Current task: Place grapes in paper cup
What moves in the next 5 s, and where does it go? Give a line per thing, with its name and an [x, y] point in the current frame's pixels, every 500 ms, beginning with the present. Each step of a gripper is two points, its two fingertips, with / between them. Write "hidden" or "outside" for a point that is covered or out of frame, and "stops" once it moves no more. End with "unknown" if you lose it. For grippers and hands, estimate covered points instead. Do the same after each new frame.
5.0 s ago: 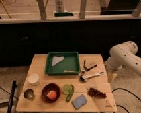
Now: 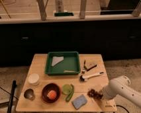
bunch of purple grapes: [96, 94] [94, 93] [92, 91] [90, 90] [88, 88] [86, 87] [84, 85] [82, 84] [80, 83] [78, 81] [76, 80]
robot's right gripper: [102, 101]/[100, 96] [103, 97]/[103, 95] [104, 97]/[103, 95] [105, 95]/[104, 93] [104, 92]/[103, 90] [100, 89]/[99, 87] [95, 86]/[94, 84] [90, 83]/[89, 81] [85, 80]/[84, 78] [80, 77]/[79, 76] [76, 75]/[75, 74]

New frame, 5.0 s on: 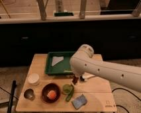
bunch of purple grapes: [76, 80] [72, 79] [69, 79] [65, 78] [62, 78] [58, 77] [55, 77] [51, 76] [48, 76] [44, 75] [41, 75]
robot's right gripper: [76, 75]/[75, 74] [73, 73]/[71, 72] [68, 72]/[67, 71] [64, 73]/[63, 71] [60, 73]/[58, 71] [56, 72]/[54, 71] [52, 72]/[50, 71] [48, 72]/[47, 71] [45, 72]/[44, 71] [43, 72]/[41, 71] [40, 72]/[39, 71]

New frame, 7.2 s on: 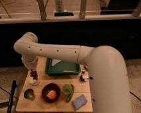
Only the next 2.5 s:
bunch of purple grapes: [34, 75] [33, 75] [32, 76] [33, 78] [33, 79] [33, 79]
robot's right gripper: [33, 71]/[31, 71] [35, 73]/[26, 70] [38, 74]/[21, 69] stops

